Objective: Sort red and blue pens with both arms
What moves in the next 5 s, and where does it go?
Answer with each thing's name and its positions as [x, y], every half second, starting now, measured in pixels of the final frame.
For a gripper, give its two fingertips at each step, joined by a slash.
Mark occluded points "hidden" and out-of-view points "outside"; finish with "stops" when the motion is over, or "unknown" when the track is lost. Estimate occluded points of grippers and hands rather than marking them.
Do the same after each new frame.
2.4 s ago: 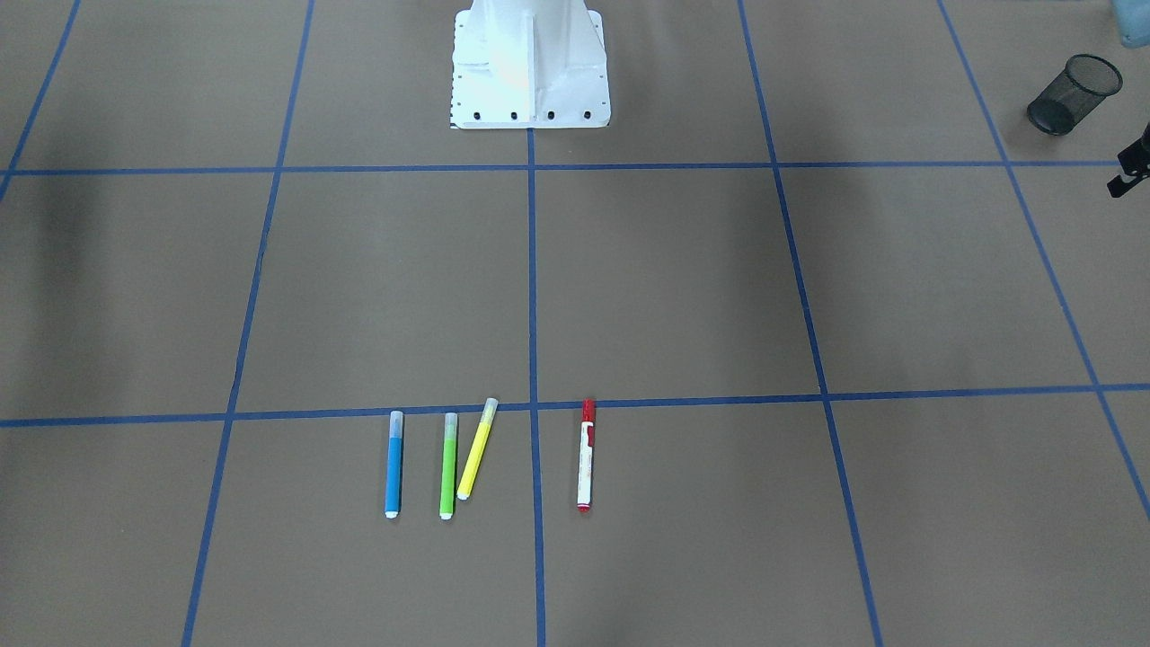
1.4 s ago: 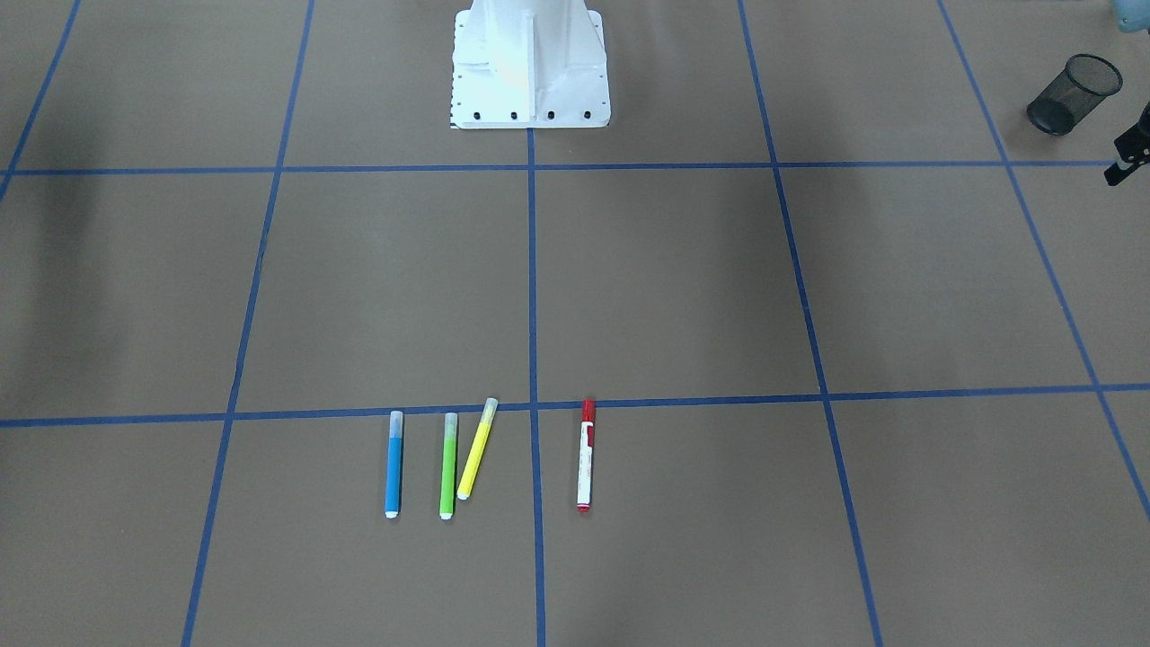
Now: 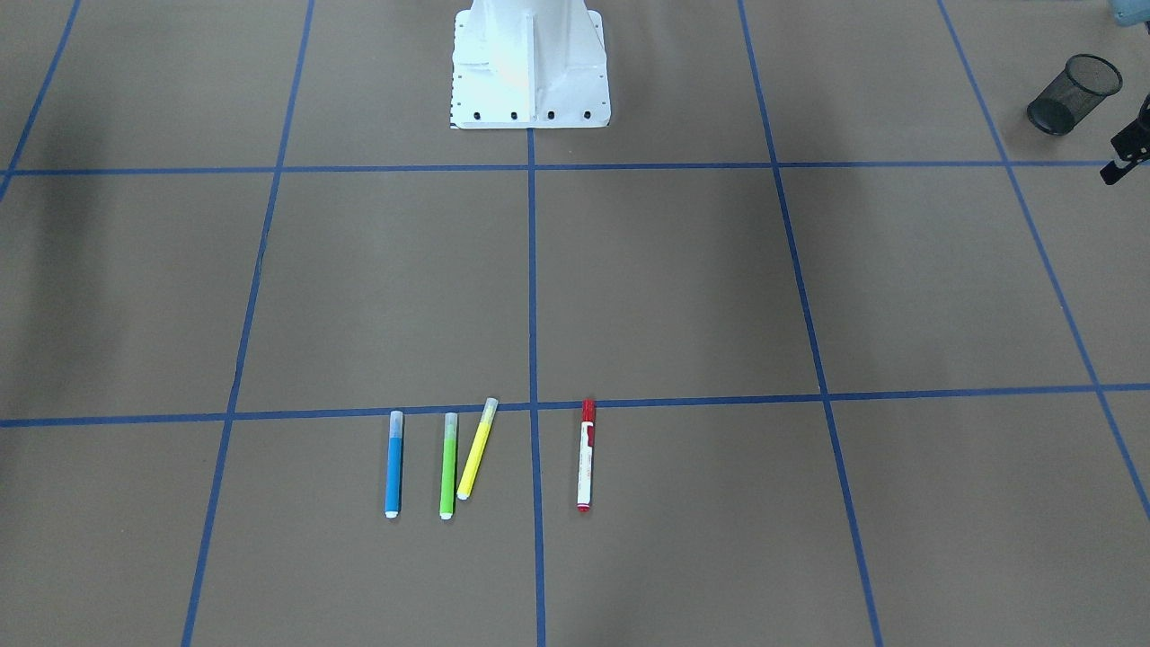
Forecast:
robot's left gripper: outside/[1107, 181] outside/[1093, 185] [1044, 221]/[981, 209] [893, 255]/[828, 244] [760, 304]/[695, 294] [681, 368]/[615, 363] [645, 405]/[583, 400] [626, 404]/[581, 400] [616, 410]/[576, 406] [599, 411]/[588, 410] [580, 403]/[569, 403]
robot's right gripper: outside outside outside outside [77, 278]/[1, 303] [125, 286]/[50, 313] [139, 290]/[66, 317] [150, 292]/[77, 320] [157, 297]/[85, 324] [158, 298]/[86, 325] [168, 300]/[96, 327]

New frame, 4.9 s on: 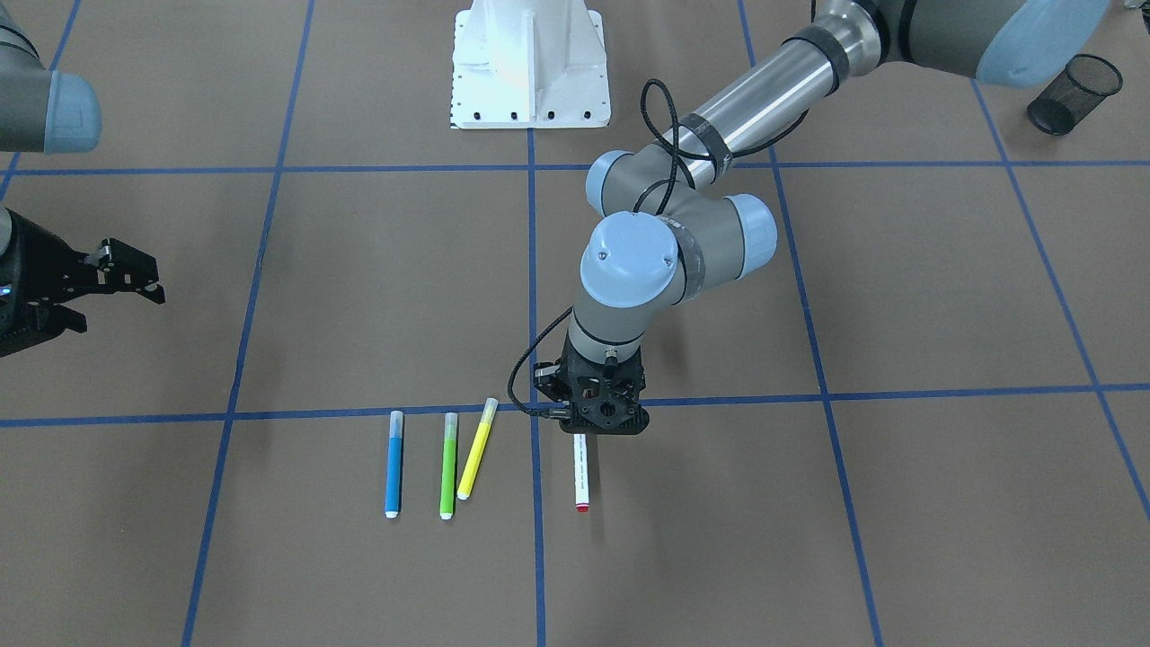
red and white marker pen: [580, 457] [652, 423] [814, 352] [984, 277] [1073, 237] hidden hidden [1127, 43] [1118, 38] [1106, 30] [1091, 53]
robot's left gripper: [584, 406]/[573, 406] [637, 376]/[627, 376] [817, 318]/[807, 319] [1023, 244]/[1015, 244] [1091, 167]/[1084, 168] outside outside [1145, 7]/[1138, 9] outside outside [1122, 1]/[1117, 3]
robot's right gripper: [163, 299]/[91, 326] [203, 304]/[131, 326] [253, 312]/[184, 332] [283, 321]/[214, 340] [299, 334]/[230, 352] [321, 338]/[251, 353] [342, 341]/[272, 354] [356, 355]/[285, 366] [372, 375]/[303, 385] [391, 380]/[322, 389] [396, 391]/[327, 398]

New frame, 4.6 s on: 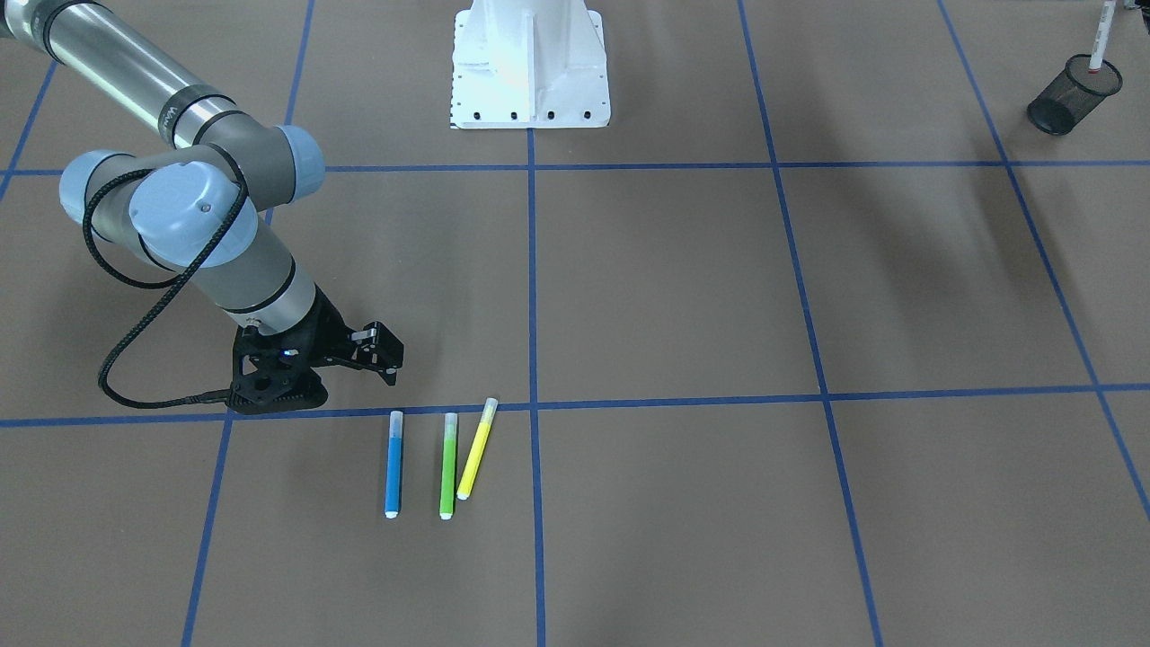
red and white marker pen: [1103, 29] [1088, 59] [1075, 86] stops
blue marker pen: [394, 464] [394, 464] [394, 464] [394, 464] [394, 464] [394, 464] [394, 464] [391, 465] [387, 467] [352, 471] [254, 478]
robot's left gripper: outside [1123, 5]/[1117, 8] outside/[1126, 51] outside outside outside outside outside outside outside outside
robot's right gripper: [392, 381]/[323, 389] [398, 395]/[328, 402] [406, 408]/[336, 413] [416, 423]/[348, 422] [423, 419]/[356, 416] [417, 427]/[357, 424] [416, 435]/[366, 432] [421, 432]/[376, 430] [409, 430]/[392, 430] [386, 436]/[374, 435] [290, 437]/[278, 434]

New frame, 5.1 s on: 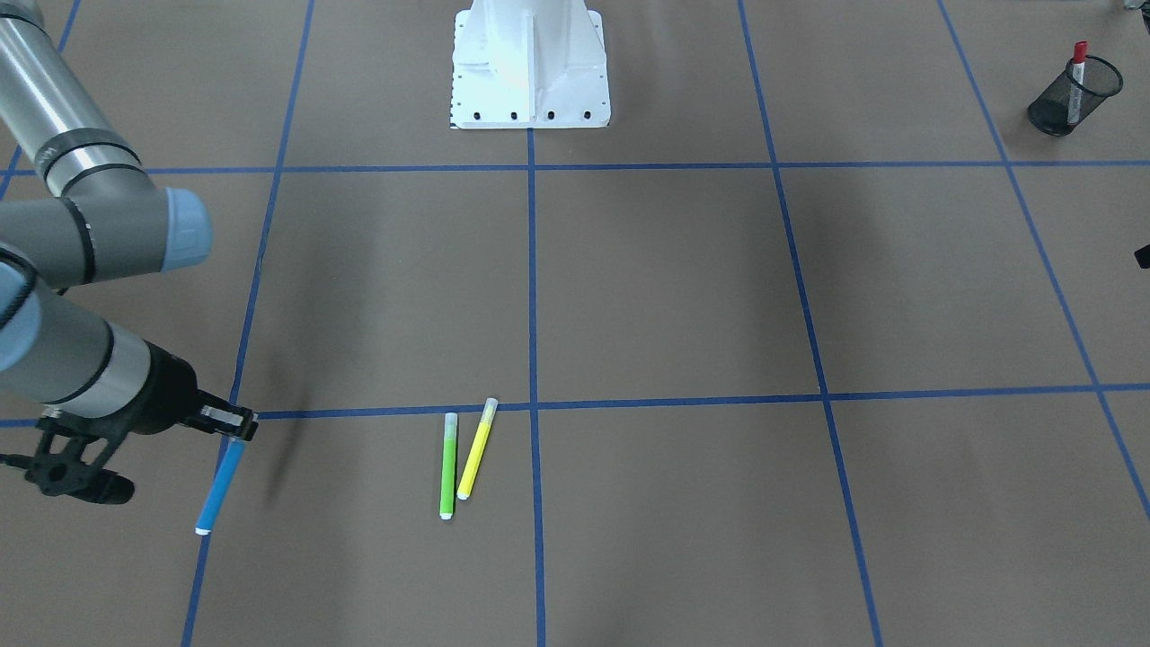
robot's left gripper: outside/[1140, 263] outside/[1131, 288] outside/[1128, 290] outside/[1107, 294] [1148, 307]/[1086, 297] [1143, 310]/[1079, 296] [1134, 311]/[1069, 294] [1130, 310]/[1064, 290] [1130, 308]/[1062, 286] stops
robot's right gripper: [253, 433]/[241, 430] [118, 406]/[108, 402] outside outside outside outside outside outside outside outside outside

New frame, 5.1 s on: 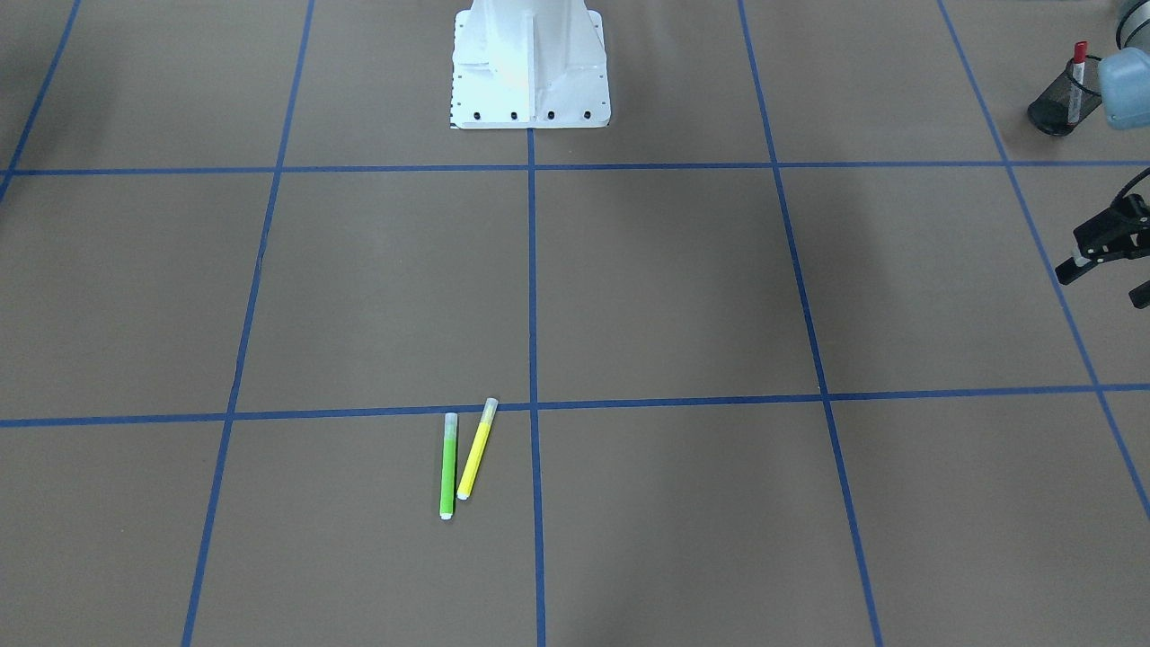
robot's left gripper: [1129, 303]/[1061, 280] [1130, 303]/[1062, 280] [1143, 301]/[1073, 281] outside/[1094, 280] outside/[1097, 264] outside/[1099, 252] outside/[1107, 245] outside/[1135, 231] outside outside outside

